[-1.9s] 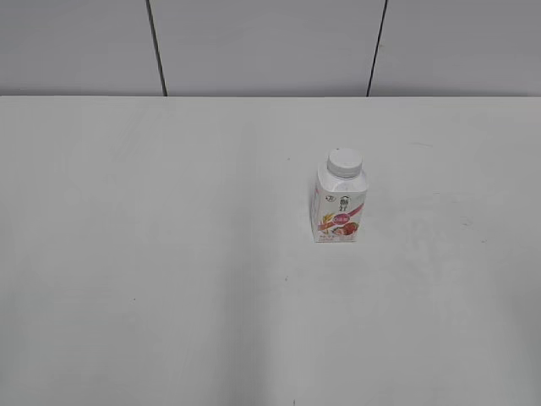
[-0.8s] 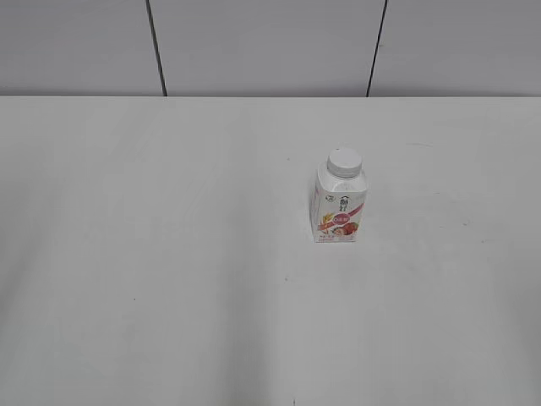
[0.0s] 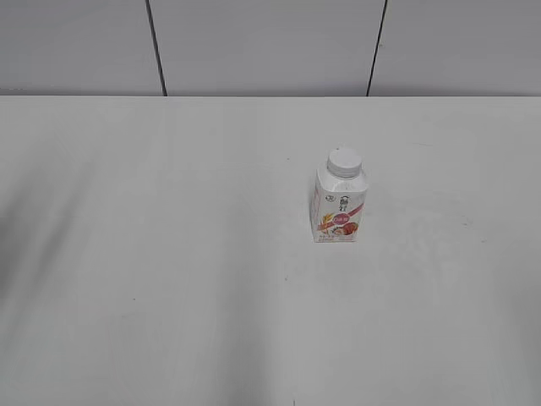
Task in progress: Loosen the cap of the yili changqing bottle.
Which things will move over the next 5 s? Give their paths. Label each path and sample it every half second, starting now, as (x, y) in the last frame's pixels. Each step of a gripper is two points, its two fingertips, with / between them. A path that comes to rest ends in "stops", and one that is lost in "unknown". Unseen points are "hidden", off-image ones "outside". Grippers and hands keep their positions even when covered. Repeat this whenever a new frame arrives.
white yogurt bottle: (339, 201) (339, 201) (339, 201) (339, 201) (339, 201) (339, 201) (339, 201) (339, 201) (339, 201) (340, 203) (313, 203)
white bottle cap: (345, 162) (345, 162) (345, 162) (345, 162) (345, 162) (345, 162) (345, 162) (345, 162) (345, 162) (346, 164) (318, 164)
robot's left gripper: outside (45, 90)/(80, 108) (166, 147)/(182, 170) (211, 156)/(220, 190) (267, 181)/(268, 216) (301, 189)/(304, 224) (319, 190)/(325, 224) (344, 192)/(351, 226) (353, 198)/(361, 232) (353, 200)/(360, 225) (333, 203)/(338, 227)

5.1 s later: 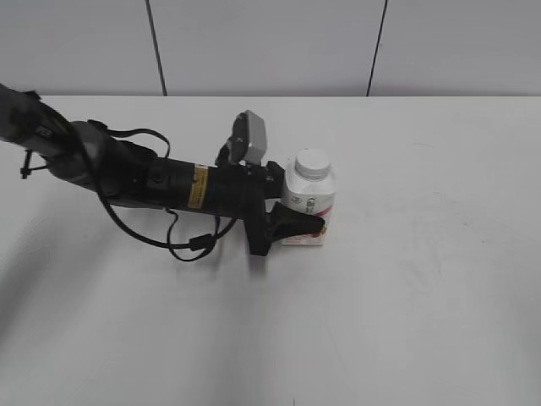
white yogurt bottle: (308, 203) (268, 203) (257, 205) (254, 206) (254, 206) (255, 207) (257, 209) (260, 212) (262, 214) (263, 211) (264, 209)
white bottle cap: (313, 163) (270, 163) (257, 165) (253, 167) (253, 167) (253, 167) (256, 170) (259, 172) (262, 174) (262, 171) (263, 169)
robot's left gripper: (320, 200)/(324, 224) (278, 203)/(282, 226) (269, 204)/(273, 227) (270, 204)/(273, 227) (270, 204)/(273, 227) (270, 204)/(273, 227) (271, 205)/(274, 228) (271, 206)/(274, 229) (280, 211)/(282, 235) stops
robot's right gripper: outside outside outside outside outside outside outside outside outside outside (493, 116)/outside

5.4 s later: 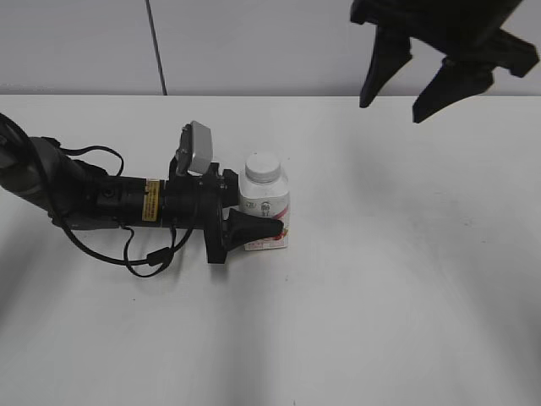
white bottle cap: (263, 167) (263, 168) (269, 171) (272, 172) stops
robot's left gripper: (280, 203)/(284, 226) (279, 204)/(284, 227) (284, 207)/(289, 230) (287, 209)/(291, 232) (286, 209)/(291, 232) (286, 209)/(291, 232) (287, 209)/(292, 232) (287, 212)/(291, 235) (287, 215)/(290, 238) stops
robot's right gripper: (362, 103)/(408, 116) (284, 134)/(323, 143) (244, 146)/(282, 154) (254, 148)/(291, 153) (250, 159)/(287, 163) (254, 174)/(291, 176) (255, 174)/(288, 176) (255, 179)/(284, 173) (261, 186)/(277, 168) (269, 189)/(268, 166) (271, 190)/(266, 166)

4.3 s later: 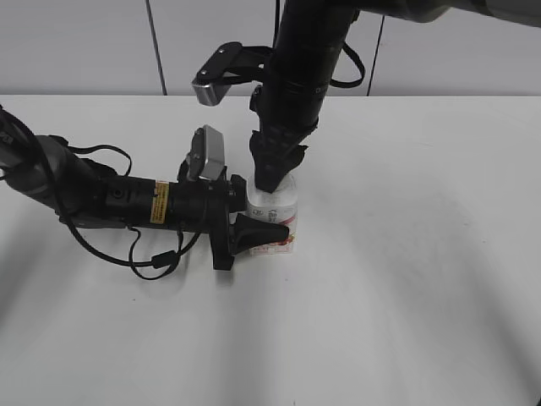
robot's right gripper: (266, 188)/(272, 167) (271, 190)/(266, 166) (271, 190)/(266, 167) (269, 196)/(262, 161) (253, 171)/(274, 143) (245, 158)/(291, 153) (244, 170)/(291, 168) (244, 184)/(287, 182) (252, 184)/(284, 182) (254, 186)/(283, 180) (260, 193)/(272, 174)

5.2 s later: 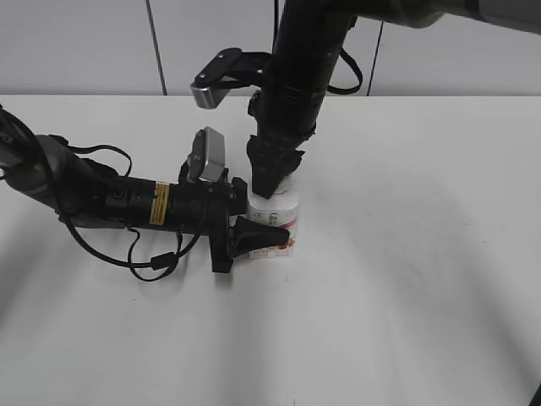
robot's right gripper: (263, 194)/(270, 173) (268, 196)/(264, 173) (269, 196)/(263, 173) (268, 196)/(263, 173) (268, 201)/(262, 168) (261, 177)/(267, 144) (256, 155)/(296, 142) (240, 155)/(289, 158) (247, 163)/(296, 165) (251, 173)/(299, 174) (251, 175)/(298, 175)

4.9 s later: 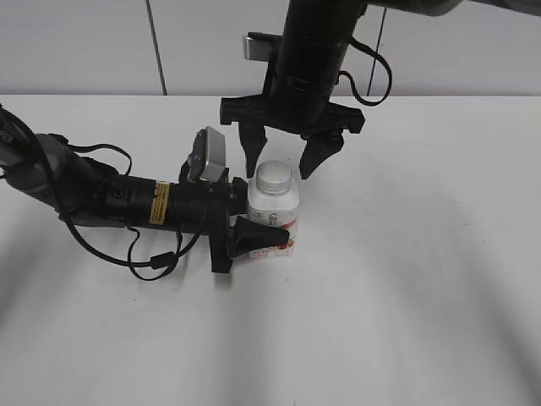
white bottle cap: (274, 175) (275, 175) (276, 175) (276, 175) (276, 175) (277, 175) (280, 171) (290, 154) (332, 148) (407, 154) (435, 195)
robot's right gripper: (251, 174)/(298, 175) (247, 185)/(293, 187) (255, 186)/(288, 186) (260, 193)/(284, 180) (270, 198)/(274, 176) (276, 197)/(273, 174) (278, 193)/(275, 170) (282, 174)/(279, 150) (314, 150)/(330, 130) (395, 137)/(420, 132) (416, 215)/(441, 213)

